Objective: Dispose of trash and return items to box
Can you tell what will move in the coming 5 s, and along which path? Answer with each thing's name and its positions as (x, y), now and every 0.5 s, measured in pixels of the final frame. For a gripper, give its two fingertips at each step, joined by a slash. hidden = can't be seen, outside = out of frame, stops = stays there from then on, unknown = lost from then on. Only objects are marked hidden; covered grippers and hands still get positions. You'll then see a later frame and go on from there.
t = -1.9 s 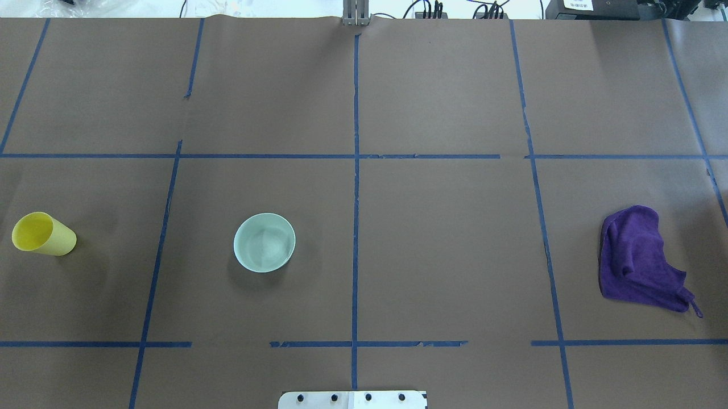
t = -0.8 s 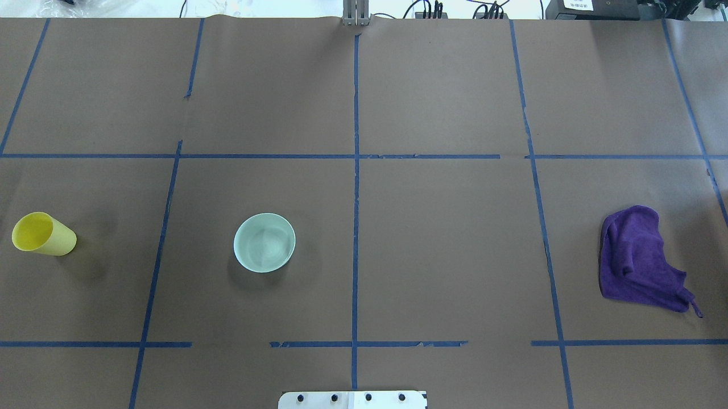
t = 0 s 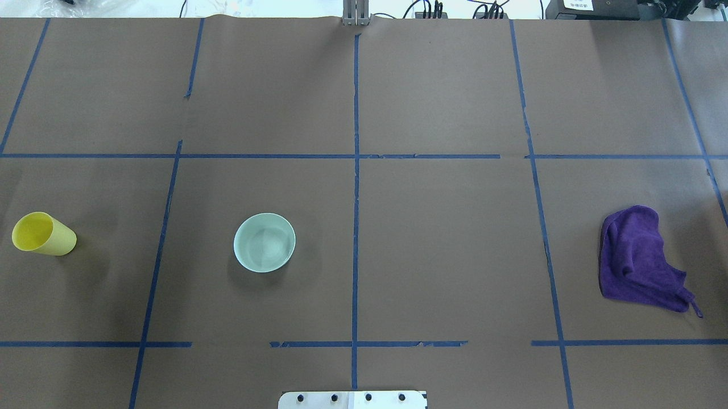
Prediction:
yellow cup: (44, 234) (44, 234) (44, 234) (43, 229) (41, 224) (31, 211) (9, 185) hidden hidden hidden hidden
robot's left gripper: outside outside/(29, 230) (2, 234)/(39, 235) (23, 230)/(36, 231) (34, 230)/(35, 230) (13, 212)/(14, 212) outside outside outside outside outside
robot's right gripper: outside outside outside outside outside outside (656, 200)/(700, 204) (609, 237)/(651, 235) (601, 260)/(643, 256) (608, 268)/(639, 265) (632, 268)/(635, 267)

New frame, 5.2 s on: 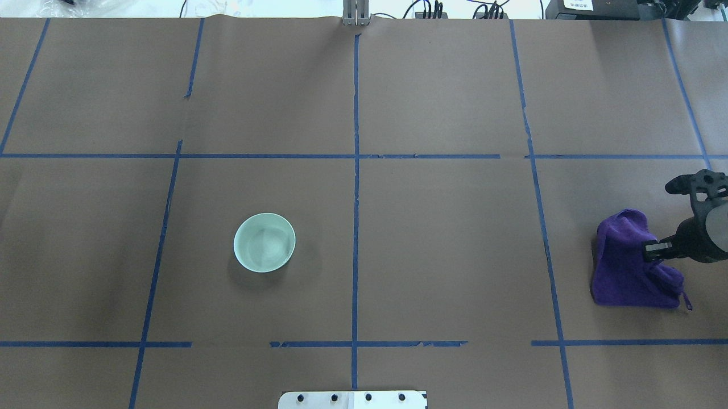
purple cloth: (632, 264) (660, 229) (686, 196) (709, 178) (723, 176) (725, 180) hidden hidden hidden hidden hidden
robot's left gripper: outside outside outside outside outside outside outside outside outside outside (37, 160)/(77, 158)
robot's right gripper: (641, 258)/(644, 258) (671, 228)/(674, 228) (720, 189)/(722, 189) outside outside outside outside outside outside outside outside

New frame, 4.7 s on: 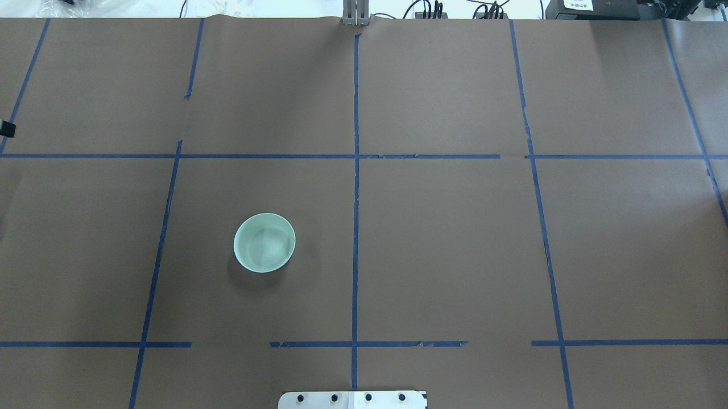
pale green bowl: (264, 242) (264, 242) (264, 242) (264, 242) (264, 242) (262, 242) (257, 233) (249, 213) (184, 179) (107, 142) (30, 104)
robot's left gripper: outside/(17, 135) (66, 173)/(107, 169) (150, 205)/(191, 196) (200, 232)/(241, 223) (217, 242)/(257, 234) (223, 247)/(251, 241) (239, 249)/(240, 248) (230, 231)/(232, 230) (180, 176)/(181, 176) (109, 138)/(111, 138) (5, 104)/(7, 104)

